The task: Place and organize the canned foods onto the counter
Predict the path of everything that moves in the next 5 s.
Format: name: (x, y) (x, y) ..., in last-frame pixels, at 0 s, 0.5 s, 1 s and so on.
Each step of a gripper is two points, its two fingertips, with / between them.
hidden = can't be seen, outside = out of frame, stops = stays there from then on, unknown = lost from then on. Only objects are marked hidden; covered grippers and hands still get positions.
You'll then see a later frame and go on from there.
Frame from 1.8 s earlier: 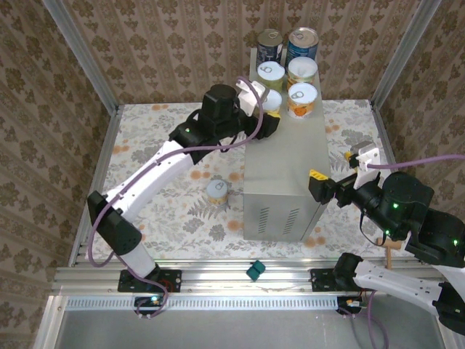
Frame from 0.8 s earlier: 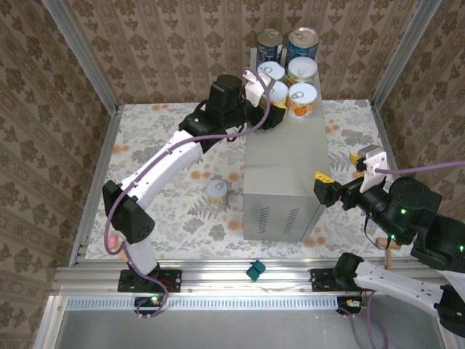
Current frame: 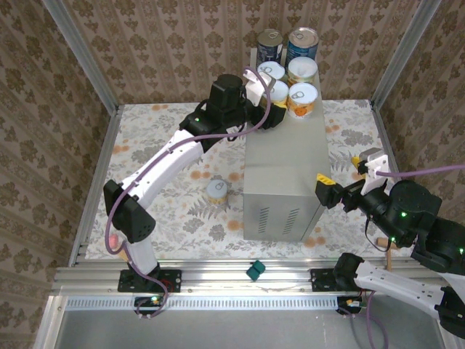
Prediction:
robot's left gripper: (266, 95)/(284, 108) (266, 95)/(284, 108) (266, 96)/(283, 110) (266, 97)/(284, 110) (267, 97)/(285, 110) (265, 96)/(283, 109) (262, 94)/(280, 107) (260, 94)/(279, 106) (261, 94)/(280, 107) (260, 95)/(283, 111) (240, 106)/(265, 122)

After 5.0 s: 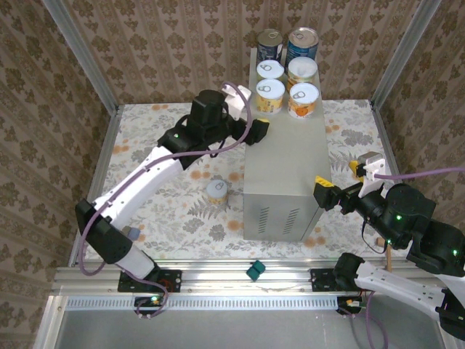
yellow can with pull-tab lid: (217, 192) (217, 192) (217, 192) (217, 192) (217, 192) (217, 192) hidden hidden hidden hidden (214, 172)
robot's left gripper: (240, 106)/(265, 122) (226, 103)/(253, 115) (223, 96)/(250, 107) (223, 92)/(250, 102) (224, 90)/(251, 100) (205, 108)/(233, 116) (188, 157)/(214, 164) (196, 194)/(221, 200) (205, 194)/(228, 200) (209, 191)/(227, 196) (201, 170)/(220, 176)
robot's right gripper: (316, 176)/(348, 164) (316, 176)/(348, 164) (316, 176)/(348, 164) (316, 176)/(348, 164) (316, 176)/(348, 164) (315, 177)/(345, 163) (287, 173)/(314, 149) (260, 196)/(280, 165) (259, 198)/(279, 167) (261, 198)/(281, 166) (265, 197)/(285, 166)

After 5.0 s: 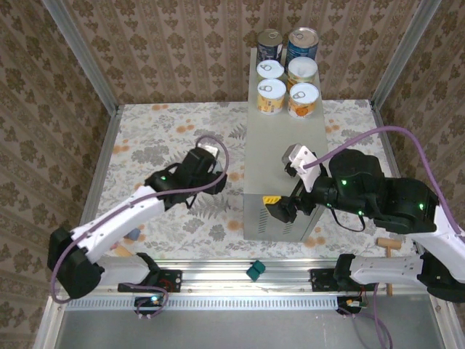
yellow can with pull-tab lid: (214, 172) (209, 149) (225, 144) (246, 143) (267, 142) (278, 136) (281, 134) (282, 133) (282, 132) (281, 129) (277, 124)
robot's left gripper: (201, 171)/(220, 177) (196, 146)/(215, 159) (223, 147)/(238, 164) (245, 143)/(259, 162) (256, 136)/(270, 154) (268, 128)/(282, 147) (271, 128)/(286, 147) (269, 132)/(287, 155) (265, 132)/(285, 154) (269, 124)/(290, 143) (267, 121)/(287, 138)
robot's right gripper: (265, 197)/(285, 166) (276, 193)/(299, 164) (286, 191)/(311, 164) (298, 195)/(324, 169) (303, 196)/(329, 172) (304, 198)/(330, 174) (304, 199)/(330, 174) (304, 199)/(330, 174) (302, 198)/(328, 174) stops

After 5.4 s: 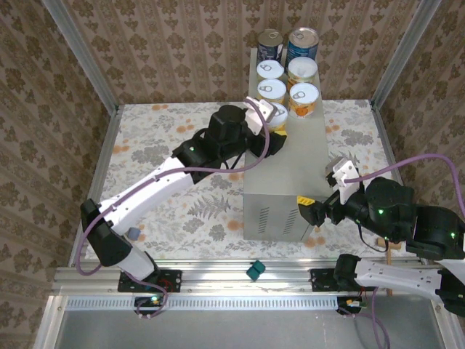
robot's left gripper: (263, 118)/(282, 133) (262, 117)/(282, 133) (263, 115)/(283, 131) (265, 113)/(284, 128) (262, 114)/(286, 134) (231, 125)/(257, 145) (216, 113)/(244, 128) (224, 106)/(250, 120) (228, 105)/(253, 119) (228, 105)/(253, 119) (203, 121)/(230, 135)
robot's right gripper: (298, 196)/(324, 172) (294, 187)/(322, 164) (295, 186)/(323, 163) (295, 186)/(323, 164) (295, 186)/(324, 163) (296, 176)/(328, 157) (299, 171)/(333, 156) (304, 171)/(338, 157) (306, 172)/(340, 159) (306, 172)/(339, 159) (303, 168)/(337, 153)

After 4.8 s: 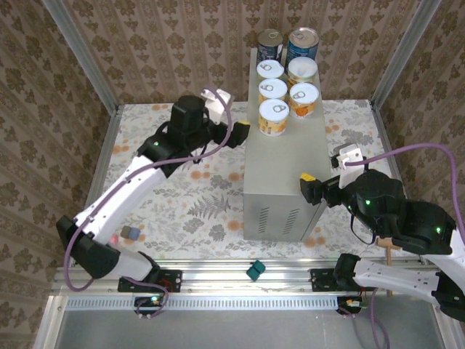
robot's left gripper: (219, 110)/(245, 124) (185, 143)/(212, 156) (161, 167)/(190, 177) (155, 161)/(185, 169) (191, 105)/(219, 115) (213, 78)/(240, 89) (226, 72)/(251, 83) (230, 69)/(254, 80) (231, 70)/(255, 81) (224, 68)/(249, 78) (224, 63)/(249, 72)
robot's right gripper: (304, 173)/(337, 159) (308, 149)/(344, 139) (331, 128)/(366, 128) (337, 137)/(369, 141) (334, 147)/(365, 149) (326, 157)/(355, 153) (324, 159)/(353, 154) (321, 161)/(349, 155) stops

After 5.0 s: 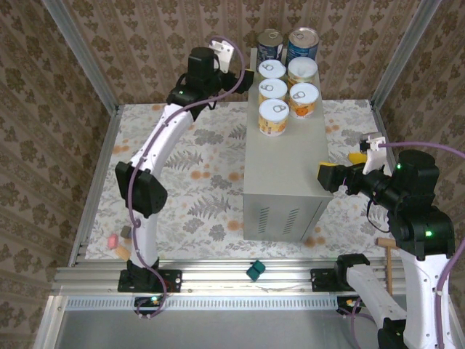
robot's left gripper: (224, 63)/(249, 72) (226, 60)/(251, 69) (229, 60)/(253, 69) (231, 60)/(255, 69) (232, 60)/(255, 69) (234, 60)/(257, 69) (233, 60)/(257, 69) (203, 73)/(228, 80) (154, 149)/(183, 154) (134, 182)/(163, 182) (132, 180)/(159, 179)
robot's right gripper: (320, 163)/(348, 156) (320, 164)/(347, 156) (320, 164)/(347, 156) (320, 164)/(347, 156) (319, 165)/(347, 157) (319, 165)/(347, 157) (320, 165)/(348, 157) (320, 165)/(348, 157) (341, 143)/(374, 146) (348, 162)/(375, 174) (325, 167)/(350, 173)

